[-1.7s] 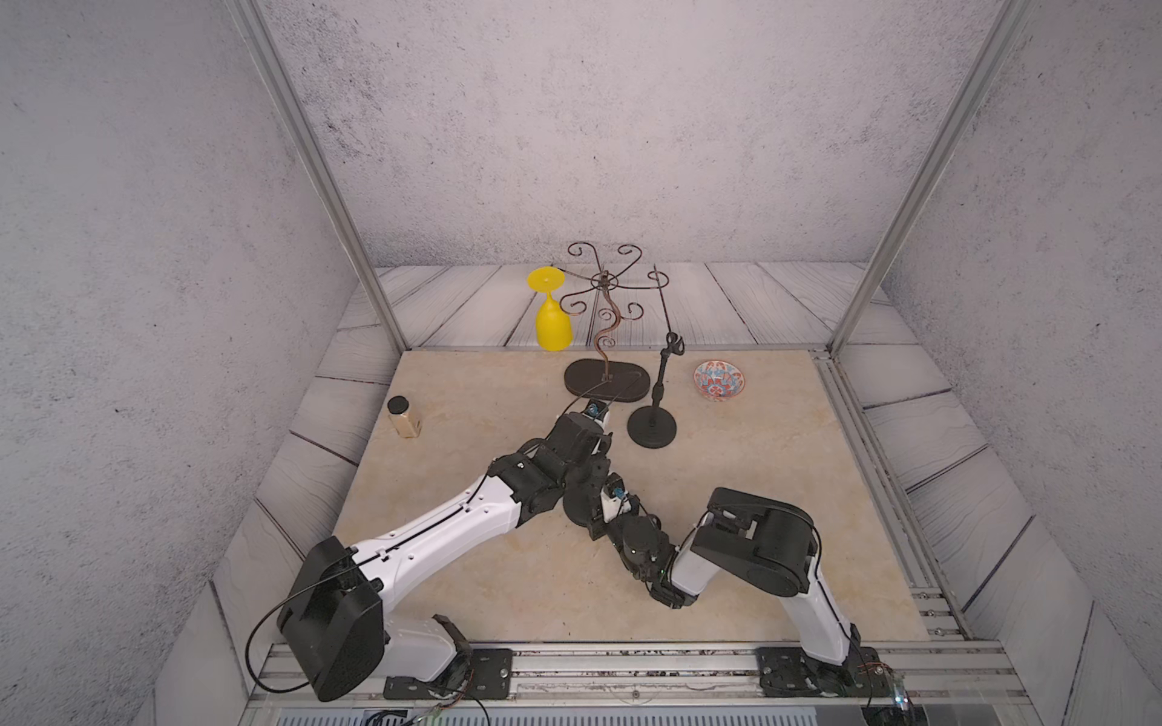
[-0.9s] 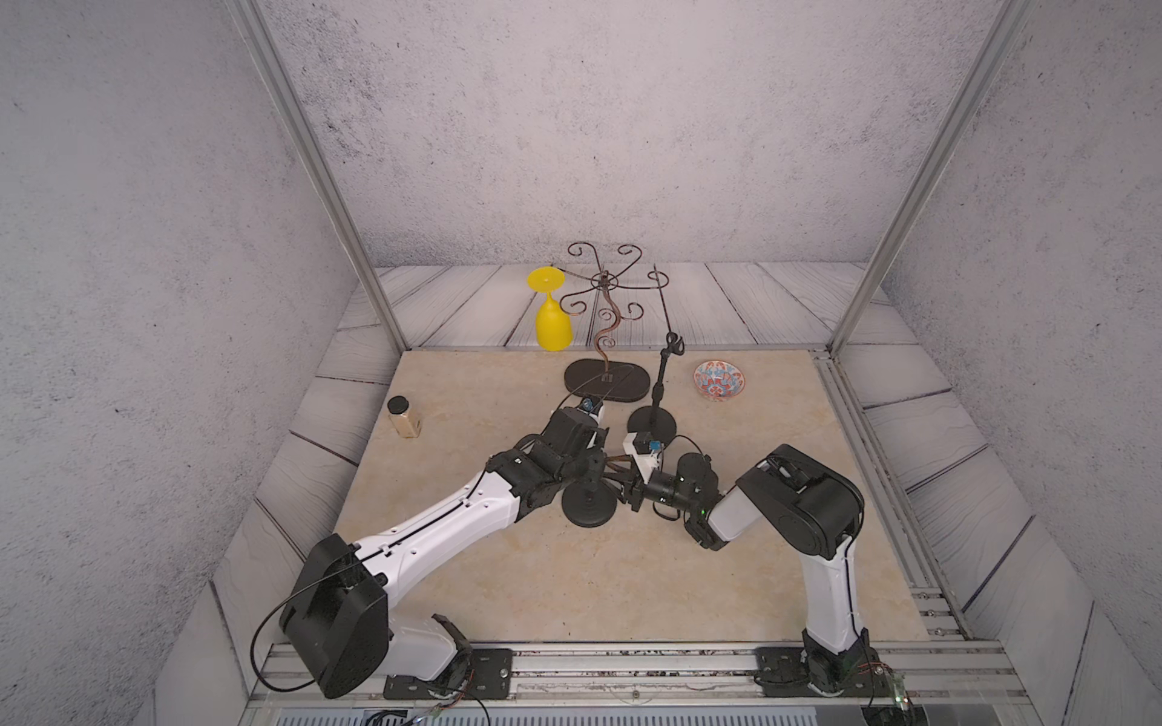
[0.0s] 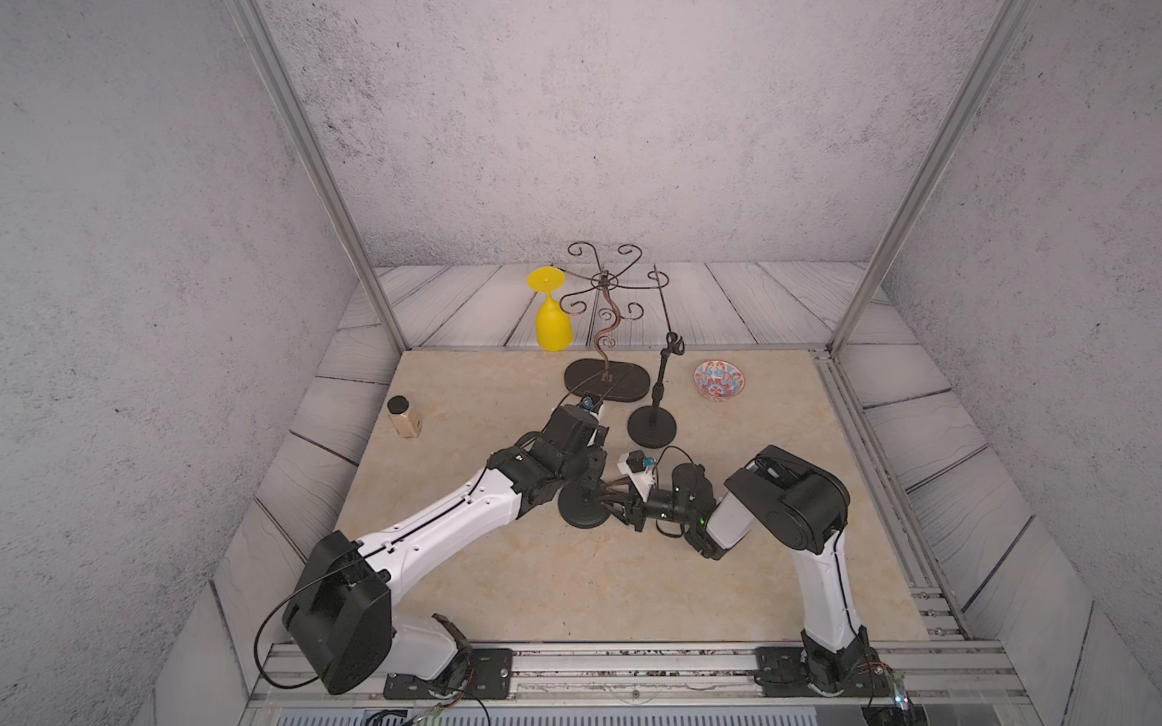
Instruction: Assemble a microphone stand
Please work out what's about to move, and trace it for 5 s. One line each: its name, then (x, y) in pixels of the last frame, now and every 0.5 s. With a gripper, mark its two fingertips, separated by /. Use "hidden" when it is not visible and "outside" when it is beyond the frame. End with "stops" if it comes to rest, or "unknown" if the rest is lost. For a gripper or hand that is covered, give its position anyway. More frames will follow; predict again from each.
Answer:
robot's right gripper: (596, 500)/(601, 489) (581, 481)/(582, 477) (574, 478)/(579, 475) (578, 506)/(591, 488) (575, 480)/(578, 472) (572, 475)/(577, 472) (567, 507)/(583, 490) (576, 479)/(579, 469) (572, 474)/(575, 470) (560, 503)/(579, 489) (581, 492)/(587, 478)

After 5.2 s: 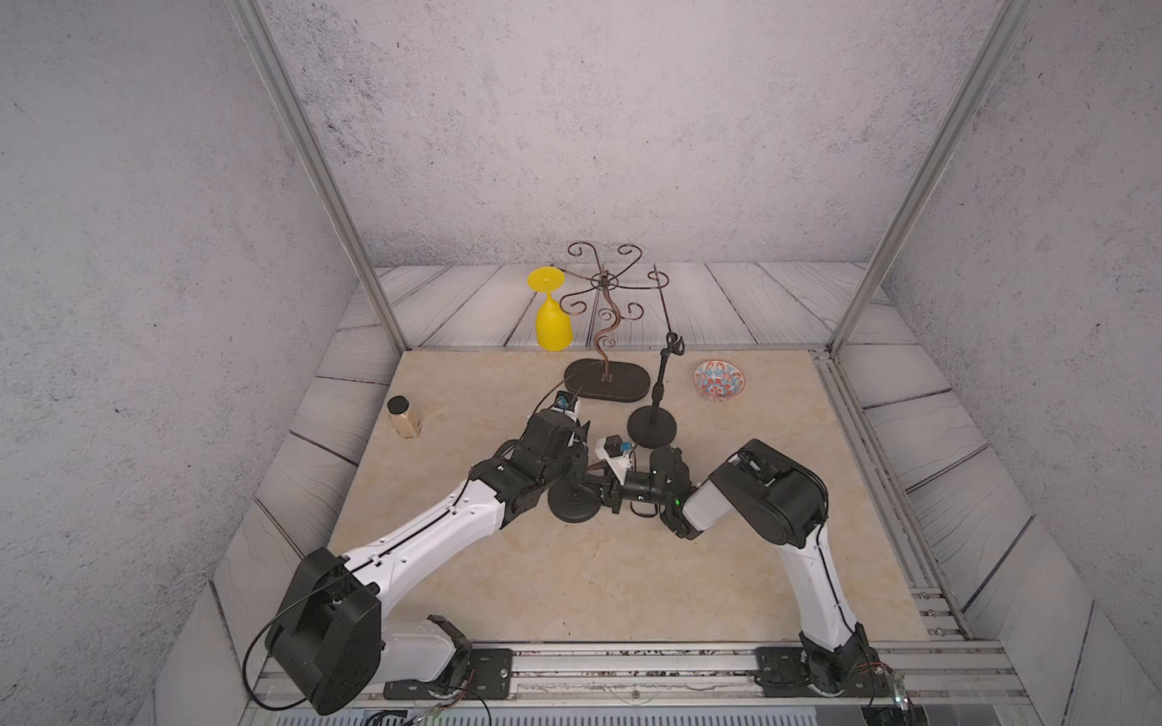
robot's left gripper: (574, 449)/(580, 450) (572, 448)/(579, 449) (572, 449)/(578, 450) (572, 449)/(578, 450) (572, 449)/(578, 450) (569, 447)/(575, 448) (568, 448)/(574, 449) (567, 449)/(573, 450) (565, 449)/(571, 450) (566, 452)/(574, 453) (540, 480)/(566, 483)
robot's right gripper: (573, 481)/(576, 473) (568, 481)/(573, 476) (560, 506)/(577, 489) (581, 478)/(587, 463) (570, 477)/(570, 471) (565, 473)/(570, 469) (561, 506)/(578, 488) (565, 483)/(571, 468) (561, 476)/(565, 472) (562, 487)/(579, 479) (579, 496)/(596, 480)

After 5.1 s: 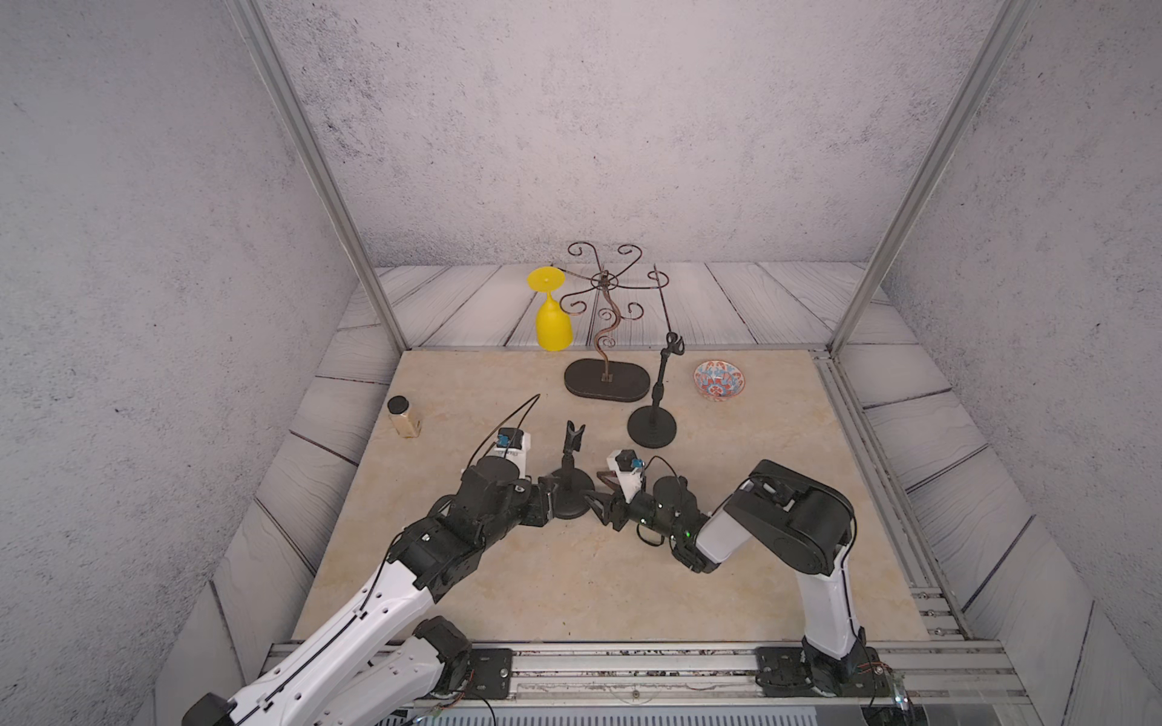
round black stand base: (568, 494) (567, 492) (565, 489) (596, 458) (609, 452) (607, 447) (605, 441) (602, 436) (595, 426) stops
black pole with microphone clip: (570, 456) (569, 453) (571, 443) (603, 403) (621, 394) (623, 386) (622, 379) (622, 375) (613, 366) (606, 356) (604, 358)
robot's left gripper: (531, 481)/(558, 482) (515, 497)/(540, 492) (520, 512)/(541, 500) (545, 483)/(564, 464) (575, 458)/(585, 436) (587, 452)/(593, 434) (596, 439)/(597, 431) (596, 433)/(597, 425) (589, 422)/(589, 415) stops
robot's right gripper: (581, 493)/(596, 477) (564, 481)/(576, 469) (563, 465)/(566, 461) (593, 431)/(597, 428) (618, 413)/(622, 411) (613, 407)/(618, 405) (609, 404)/(613, 402) (607, 398)/(612, 397) (592, 414)/(617, 412) (615, 424)/(626, 411) (597, 404)/(600, 394)

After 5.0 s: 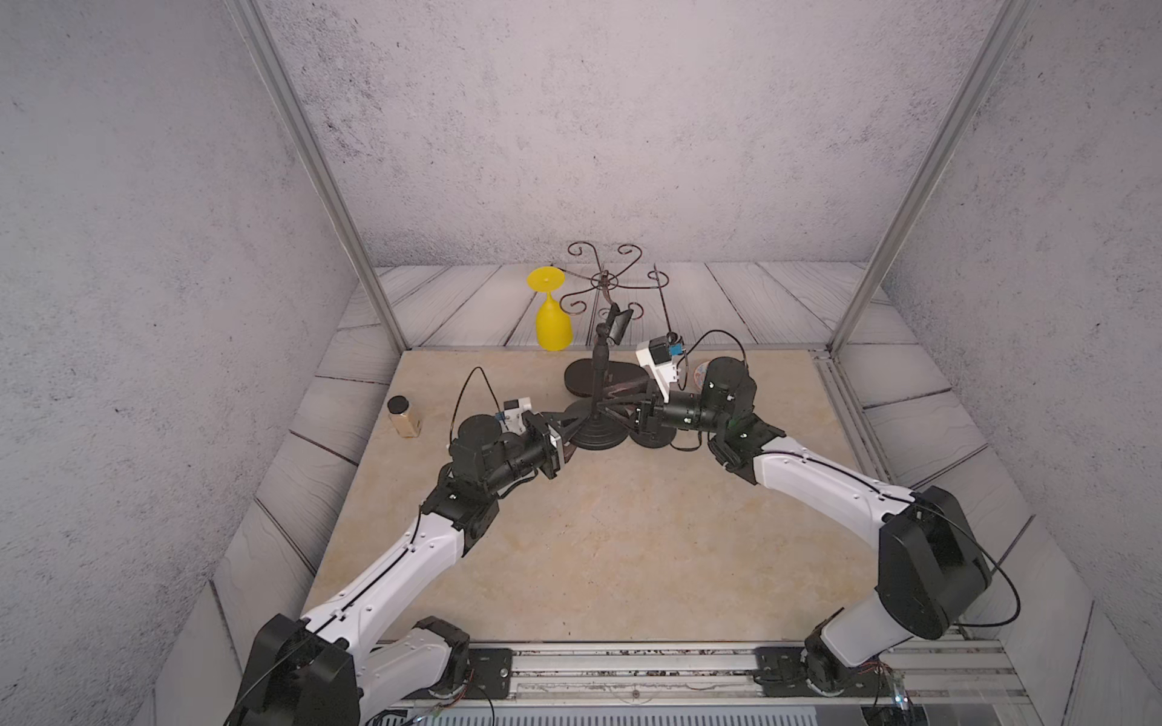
robot's right gripper: (598, 405)/(601, 394) (591, 406)/(593, 403) (590, 412)/(596, 411) (585, 430)/(611, 423) (613, 411)/(626, 397) (595, 396)/(595, 382) (589, 395)/(588, 391) (582, 397)/(586, 393) (585, 401)/(594, 400) (578, 429)/(621, 400) (601, 420)/(616, 400)

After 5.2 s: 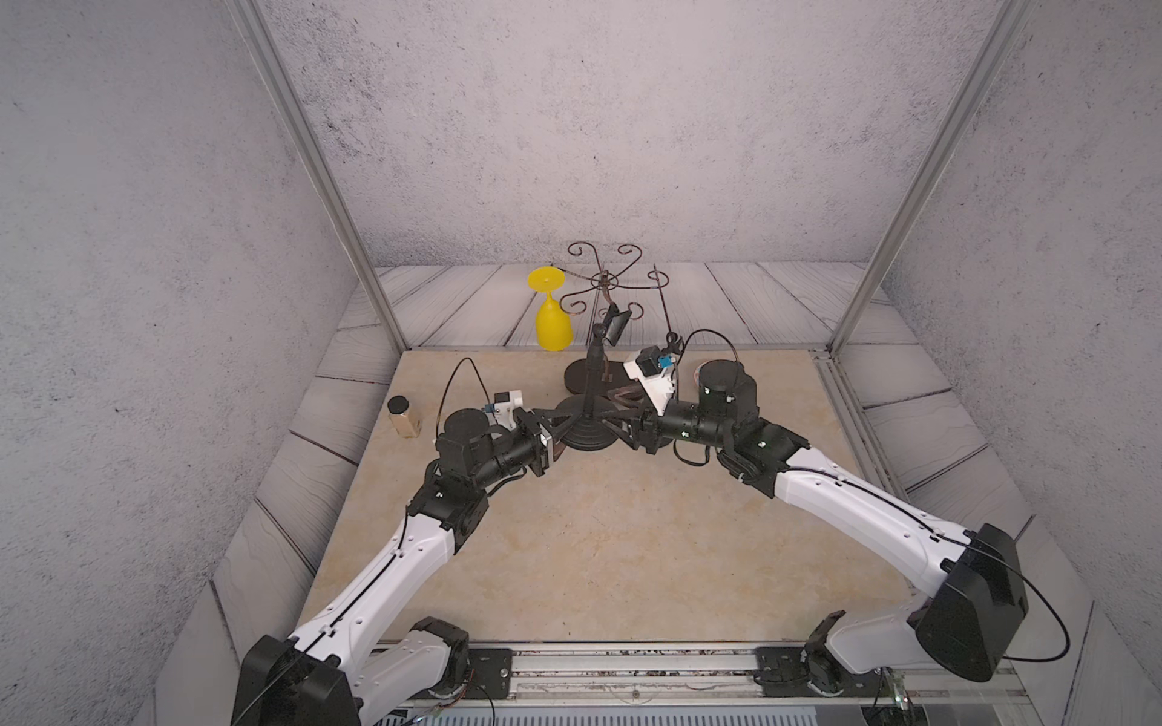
robot's right gripper: (595, 416)/(607, 397) (587, 398)/(590, 391) (577, 398)/(581, 394) (570, 395)/(579, 395) (579, 404)/(601, 388) (583, 404)/(588, 383) (576, 396)/(578, 391) (572, 396)/(579, 395) (562, 410)/(594, 392) (595, 404)/(605, 383) (583, 396)/(585, 381)

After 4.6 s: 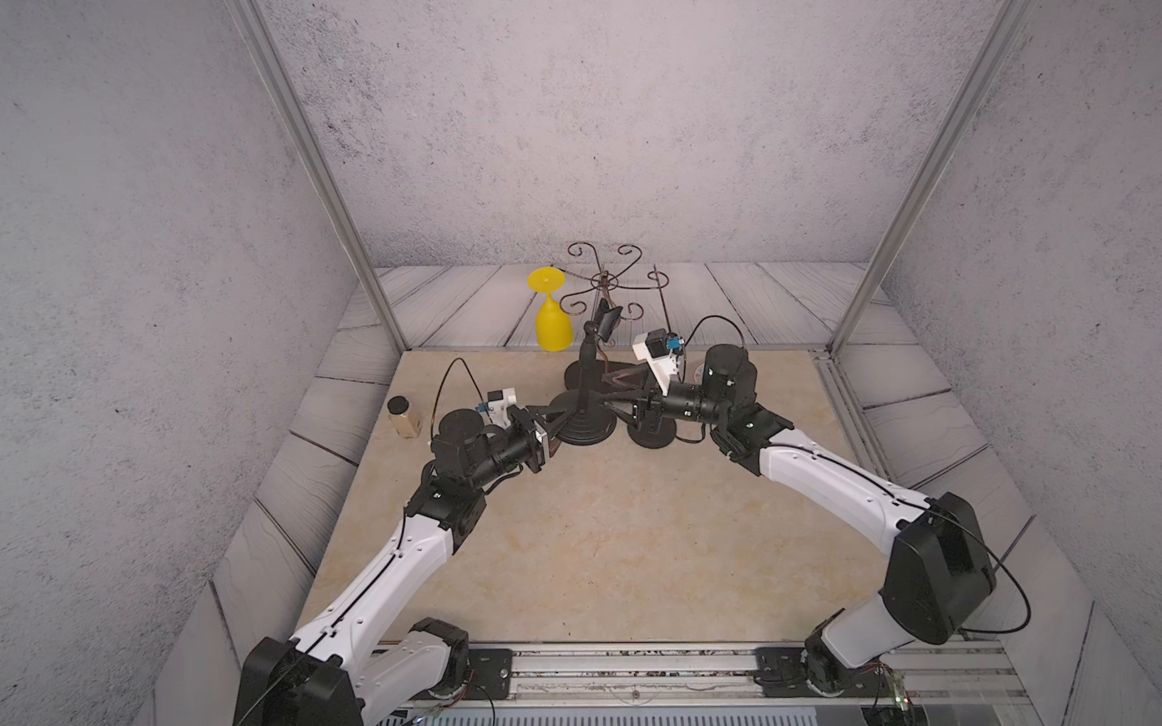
robot's right gripper: (595, 400)/(604, 380) (581, 395)/(582, 384) (573, 395)/(576, 391) (565, 397)/(582, 395) (608, 396)/(630, 379) (585, 409)/(590, 391) (576, 393)/(577, 389) (569, 397)/(575, 396) (581, 417)/(607, 400) (585, 413)/(594, 393) (571, 395)/(572, 391)

